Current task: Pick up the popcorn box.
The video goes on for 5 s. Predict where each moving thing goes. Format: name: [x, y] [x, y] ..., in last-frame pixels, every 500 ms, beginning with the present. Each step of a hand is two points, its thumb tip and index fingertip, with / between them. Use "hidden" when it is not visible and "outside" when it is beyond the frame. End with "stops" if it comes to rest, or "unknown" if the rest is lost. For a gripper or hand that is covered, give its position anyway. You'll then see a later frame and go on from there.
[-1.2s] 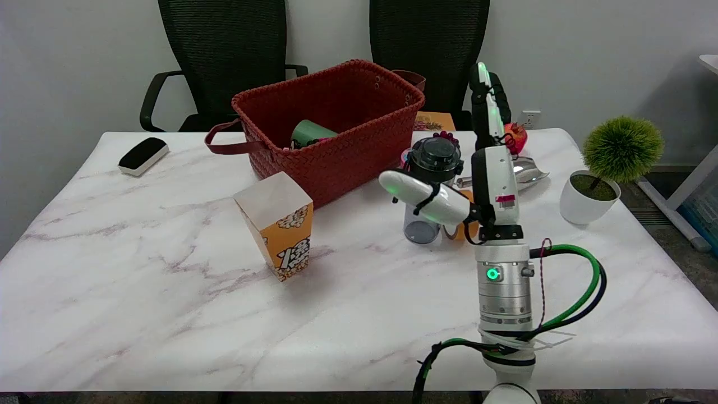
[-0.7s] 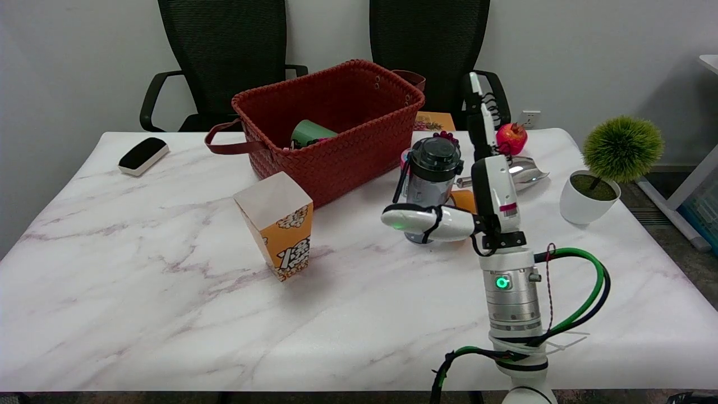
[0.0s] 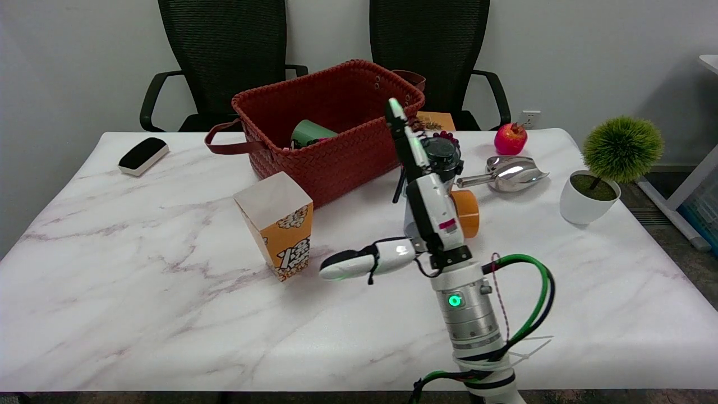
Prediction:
orange popcorn box: [278, 224] [278, 224] [278, 224] [278, 224] [278, 224] [278, 224] [278, 224] [278, 224] [276, 223] [283, 229] [289, 235]
robot hand: [322, 273]/[392, 100] [297, 272]/[362, 123] [272, 271]/[332, 146] [260, 272]/[319, 164] [256, 273]/[317, 176] [254, 273]/[313, 183] [252, 272]/[309, 190] [249, 271]/[304, 187] [243, 270]/[298, 187] [245, 268]/[292, 198] [247, 266]/[286, 209]

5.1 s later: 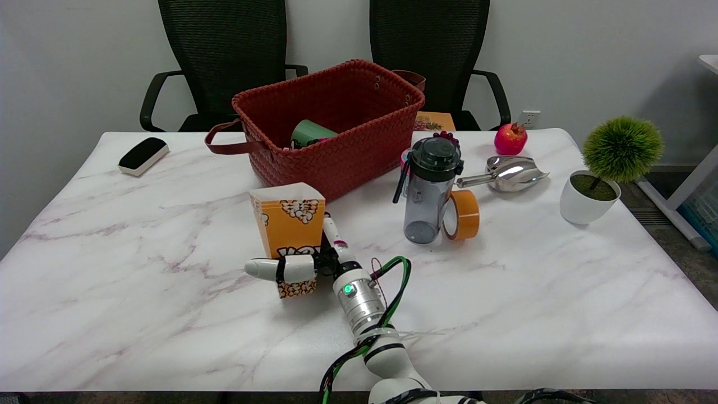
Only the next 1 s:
orange popcorn box: [291, 236] [295, 206] [297, 189]
robot hand: [247, 266]/[285, 211] [251, 246]/[293, 183] [254, 233]/[298, 166]

